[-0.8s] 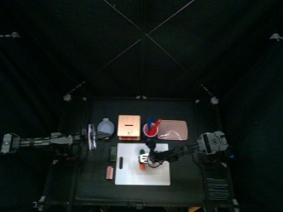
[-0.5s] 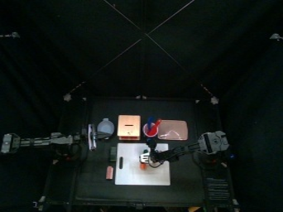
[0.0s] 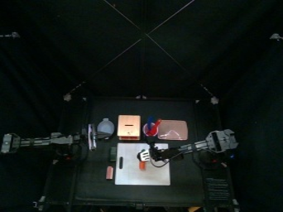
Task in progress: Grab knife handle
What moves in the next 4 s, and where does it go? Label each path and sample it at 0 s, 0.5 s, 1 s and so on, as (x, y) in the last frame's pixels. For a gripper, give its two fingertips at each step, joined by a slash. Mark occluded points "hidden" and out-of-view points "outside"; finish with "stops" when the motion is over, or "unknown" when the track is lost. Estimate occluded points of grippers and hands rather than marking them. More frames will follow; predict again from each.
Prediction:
robot's right gripper: (138, 157)/(145, 154) (152, 154)/(156, 148) (157, 152)/(157, 151) (158, 152)/(158, 151) (157, 137)/(159, 135) (158, 126)/(162, 122) (158, 125)/(162, 122) (158, 126)/(163, 122) (155, 124)/(160, 120)

